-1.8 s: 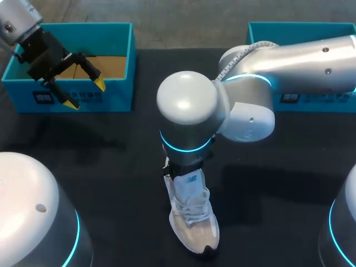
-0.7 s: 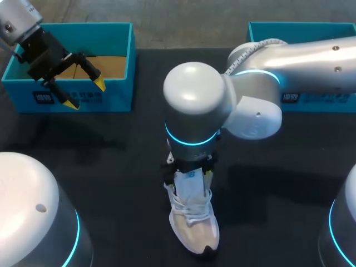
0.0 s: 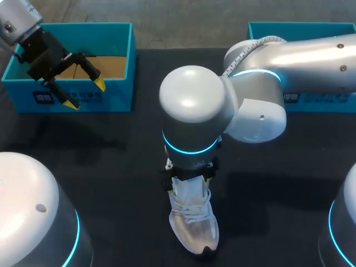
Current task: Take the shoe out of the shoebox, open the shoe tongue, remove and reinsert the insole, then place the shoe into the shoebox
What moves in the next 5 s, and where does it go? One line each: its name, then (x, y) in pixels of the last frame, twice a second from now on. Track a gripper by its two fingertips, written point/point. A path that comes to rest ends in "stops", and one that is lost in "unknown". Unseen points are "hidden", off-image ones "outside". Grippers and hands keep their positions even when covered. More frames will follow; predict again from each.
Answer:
robot's right gripper: (172, 190)/(203, 180) (172, 186)/(195, 179) (179, 188)/(193, 183) (183, 181)/(194, 177) (179, 179)/(190, 175) (180, 178)/(191, 174) (176, 174)/(188, 169) (167, 174)/(191, 152) (172, 171)/(183, 140) (179, 170)/(184, 139) (179, 163)/(177, 133)

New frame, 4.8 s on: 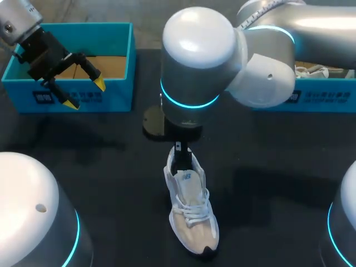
beige and white sneaker: (191, 202) (191, 202) (191, 202) (191, 202) (191, 202) (191, 202) (190, 200) (189, 194) (198, 173) (218, 138) (230, 122)
robot's right gripper: (180, 166)/(180, 135) (176, 160)/(172, 131) (179, 160)/(174, 132) (181, 160)/(176, 134) (184, 164)/(180, 139) (182, 165)/(178, 142) (178, 157)/(177, 151) (178, 155)/(178, 151) (189, 131)/(188, 127) (208, 95)/(207, 91) (217, 74)/(217, 69)

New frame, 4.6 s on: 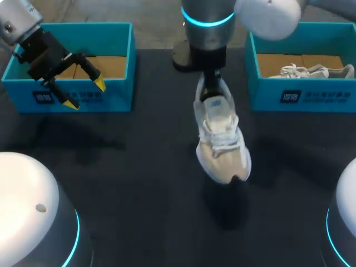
beige and white sneaker: (221, 131) (232, 119) (243, 107) (255, 93) (275, 70) (294, 48) (303, 37) (308, 33) (308, 24) (306, 17) (307, 13)
robot's right gripper: (210, 88)/(210, 84) (218, 74)/(217, 70) (218, 74)/(217, 70) (242, 50)/(241, 46) (273, 20)/(272, 16) (287, 7)/(286, 3) (287, 4)/(286, 1) outside outside outside (337, 2)/(341, 0)

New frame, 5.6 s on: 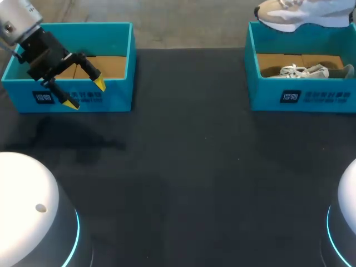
beige and white sneaker: (308, 7) (311, 17) (313, 28) (313, 31) (312, 33) (311, 35) (311, 33) (309, 33) (308, 34) (307, 37) (306, 42)
robot's right gripper: (353, 4)/outside outside outside outside outside (353, 35)/outside (353, 33)/outside (350, 32)/(354, 32) (347, 35)/(352, 34) (347, 38)/(351, 37) (345, 42)/(349, 42)

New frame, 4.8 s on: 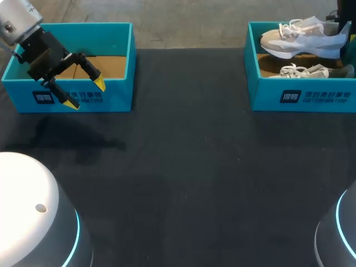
beige and white sneaker: (306, 39) (306, 45) (303, 50) (302, 52) (301, 56) stops
robot's right gripper: (345, 40)/(349, 40) (345, 45)/(349, 45) (341, 49)/(345, 49) (339, 53)/(343, 52) (337, 58)/(341, 57) (336, 60)/(340, 59) (329, 59)/(345, 58) (325, 47)/(351, 46) (323, 32)/(351, 31) (319, 31)/(349, 31) (312, 39)/(343, 40)

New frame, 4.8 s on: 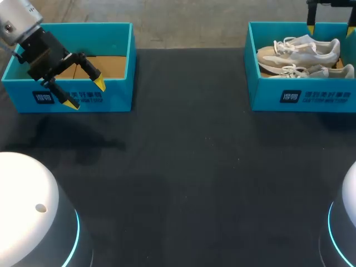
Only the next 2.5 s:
robot's left gripper: (102, 90)/(79, 107) (102, 90)/(79, 107) (102, 90)/(79, 107) (102, 84)/(77, 103) (98, 77)/(77, 101) (87, 72)/(76, 95)
robot's right gripper: (314, 34)/(345, 35) (306, 45)/(338, 47) (307, 51)/(339, 54) stops

